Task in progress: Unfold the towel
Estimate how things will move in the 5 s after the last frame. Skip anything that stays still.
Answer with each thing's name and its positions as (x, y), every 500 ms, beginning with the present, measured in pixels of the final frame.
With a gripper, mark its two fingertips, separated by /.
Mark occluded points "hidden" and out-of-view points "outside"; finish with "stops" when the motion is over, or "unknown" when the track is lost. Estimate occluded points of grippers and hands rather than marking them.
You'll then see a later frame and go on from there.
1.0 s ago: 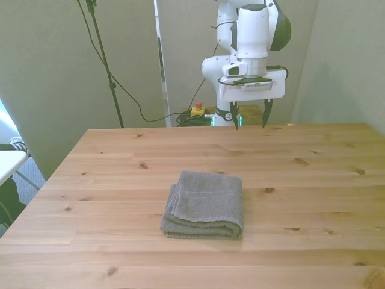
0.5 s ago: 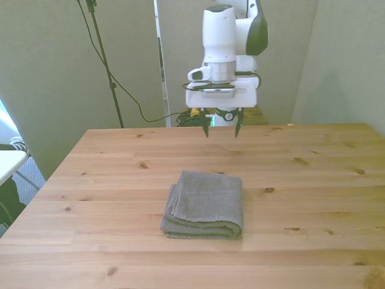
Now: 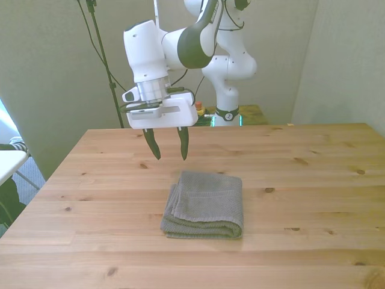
gray towel: (206, 205) (206, 205) (206, 205) (206, 205) (208, 207) (208, 207) (209, 206) (222, 208) (242, 204) stops
gripper: (160, 156)/(184, 157) (164, 172)/(187, 169) (177, 179)/(201, 172) (181, 181)/(205, 174) (185, 183)/(206, 176) (188, 181)/(200, 177) (191, 170)/(192, 170) (246, 161)/(246, 161) (292, 159)/(292, 159) (283, 155)/(285, 153) (269, 155)/(279, 147)

